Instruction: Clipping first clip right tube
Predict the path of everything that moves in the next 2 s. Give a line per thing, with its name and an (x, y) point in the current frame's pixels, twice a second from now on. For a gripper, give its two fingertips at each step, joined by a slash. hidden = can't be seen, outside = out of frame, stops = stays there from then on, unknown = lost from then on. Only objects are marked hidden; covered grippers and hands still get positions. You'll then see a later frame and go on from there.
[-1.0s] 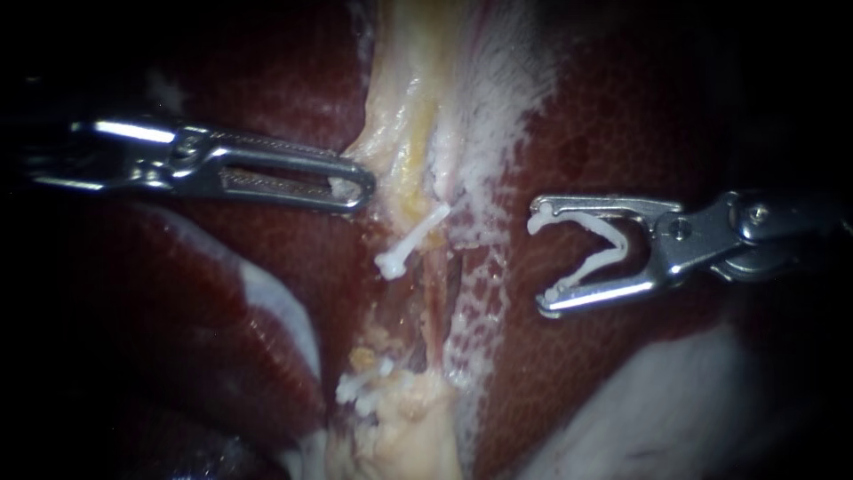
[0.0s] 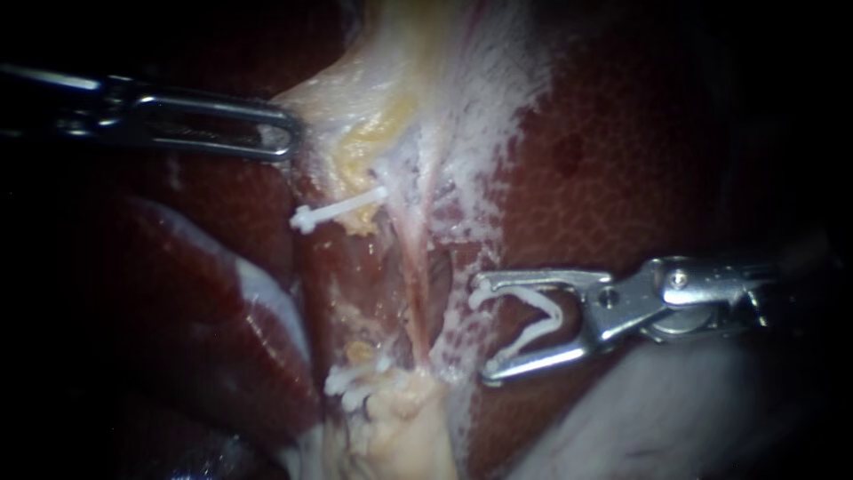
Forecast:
white surgical clip: (520, 324) (472, 324) (436, 330) (424, 341) (424, 353)
closed white clip: (339, 209) (323, 206) (316, 204) stops
left gripper: (299, 127)/(293, 152) (281, 121)/(276, 147) (275, 119)/(269, 145) stops
right gripper: (476, 281)/(485, 380) (430, 286)/(437, 377) (395, 295)/(401, 383) (382, 318)/(387, 386) (379, 348)/(381, 383)

